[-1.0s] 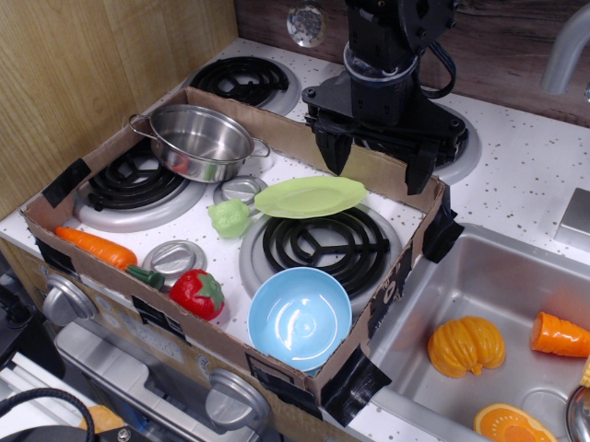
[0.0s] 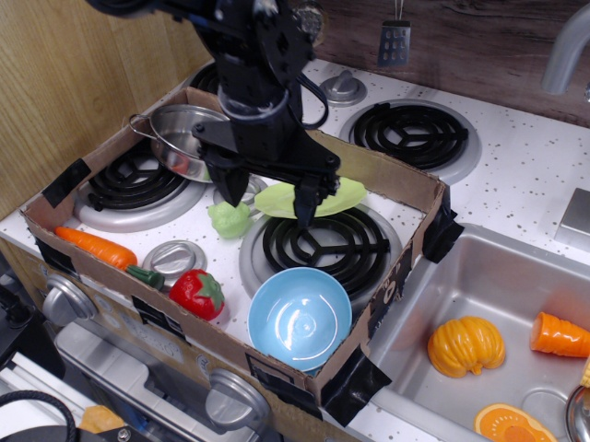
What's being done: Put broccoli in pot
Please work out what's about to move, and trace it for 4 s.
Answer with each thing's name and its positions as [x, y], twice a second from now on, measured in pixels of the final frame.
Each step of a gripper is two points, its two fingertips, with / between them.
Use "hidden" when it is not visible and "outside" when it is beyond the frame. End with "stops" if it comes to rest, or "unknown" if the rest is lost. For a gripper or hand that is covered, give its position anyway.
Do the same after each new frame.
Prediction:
light green toy broccoli: [230, 218] [230, 218] [230, 218] [223, 221] [211, 216] [198, 189] [178, 125] [180, 105] [221, 149]
black robot gripper: [233, 206]/[303, 227] [199, 184]/[258, 211] [170, 192]/[223, 218] [182, 218]/[231, 239] [188, 224]/[231, 242] [182, 200]/[218, 216] [164, 136]/[199, 152] [166, 108]/[194, 124] [181, 112]/[215, 136]

